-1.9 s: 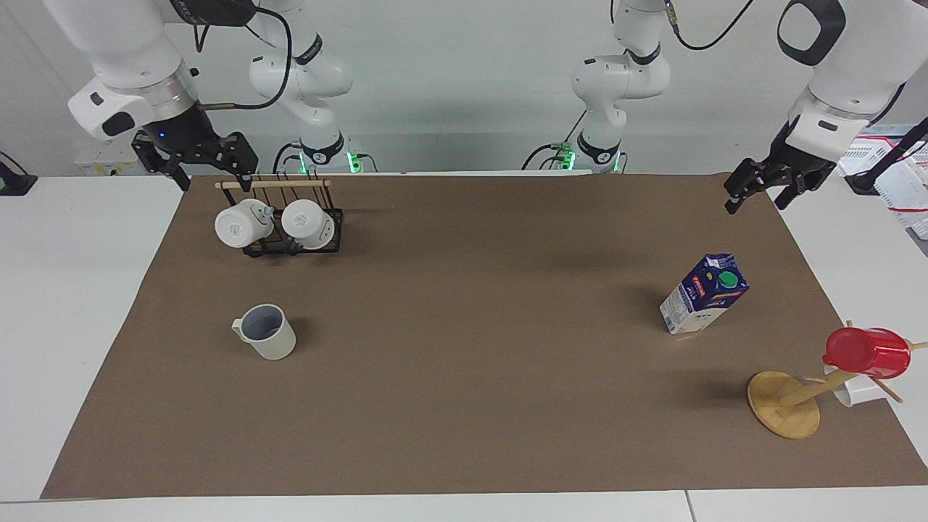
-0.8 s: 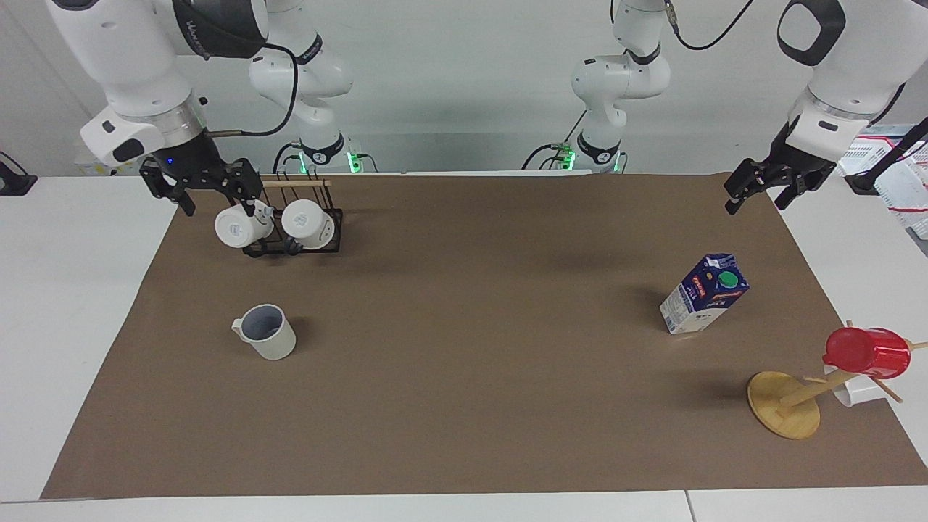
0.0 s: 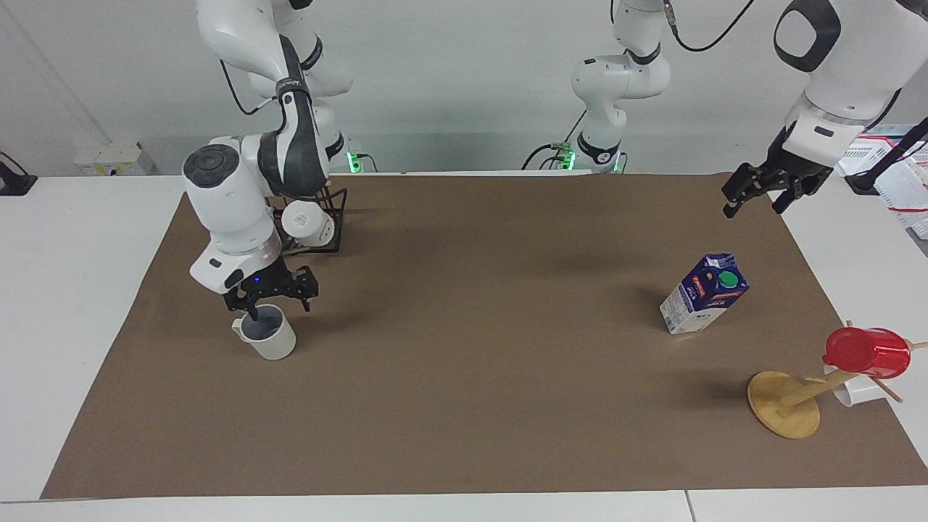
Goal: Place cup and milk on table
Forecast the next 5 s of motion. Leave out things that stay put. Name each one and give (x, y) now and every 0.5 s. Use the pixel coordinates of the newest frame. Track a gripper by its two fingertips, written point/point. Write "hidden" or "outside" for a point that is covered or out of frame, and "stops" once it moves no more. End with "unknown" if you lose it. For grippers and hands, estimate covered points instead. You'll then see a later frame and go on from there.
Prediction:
white mug: (265, 332) (265, 332) (267, 330) (290, 322) (362, 309) (437, 309) (463, 312) (453, 311) stops
blue and white milk carton: (703, 294) (703, 294) (703, 294) (703, 294) (706, 294) (712, 291) (715, 285) (714, 284) (713, 284) (693, 285) (617, 284)
robot's left gripper: (731, 214)/(777, 209) (725, 231)/(770, 226) (707, 268)/(749, 263) (701, 278)/(736, 273) (711, 279)/(732, 275) (722, 268)/(740, 265) (725, 264)/(743, 261) (723, 262)/(742, 259) (723, 262)/(741, 259) (713, 263)/(731, 260) (621, 262)/(639, 259)
robot's right gripper: (256, 315)/(304, 307) (260, 326)/(305, 316) (277, 327)/(291, 324) (294, 312)/(296, 311) (382, 298)/(384, 298) (470, 301)/(472, 301) (483, 308)/(485, 308) (473, 307)/(475, 307) (465, 305)/(473, 304) (389, 296)/(434, 299) (308, 264)/(358, 270)

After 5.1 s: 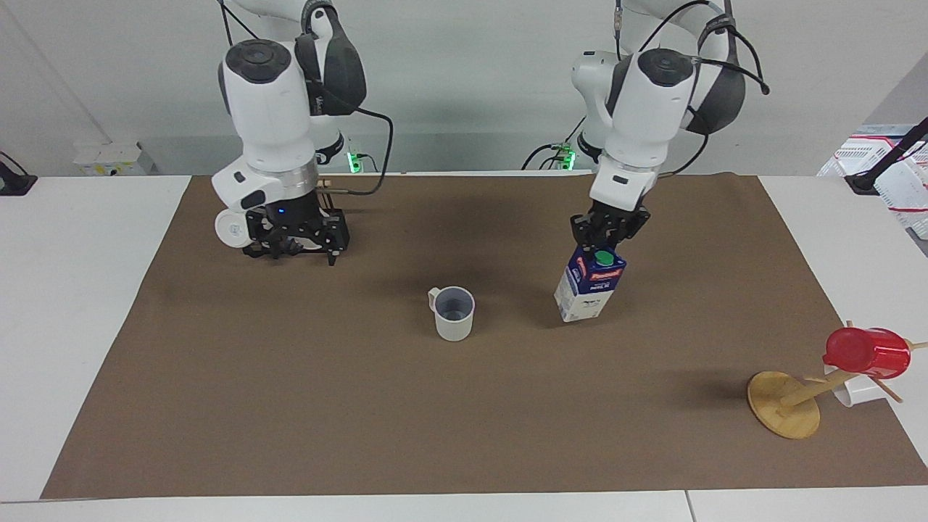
blue and white milk carton: (589, 283) (530, 286) (514, 299) (504, 300) stops
robot's left gripper: (590, 259)/(609, 255) (525, 263)/(543, 259) (503, 280)/(522, 277) (495, 276)/(514, 274) (496, 275)/(515, 273) (492, 276)/(520, 272) (485, 269)/(529, 263) (518, 252)/(563, 245) (624, 266)/(669, 258) (695, 241)/(741, 235) (723, 215)/(770, 208)
robot's right gripper: (280, 255)/(331, 261) (192, 193)/(246, 199) (169, 185)/(223, 191) stops

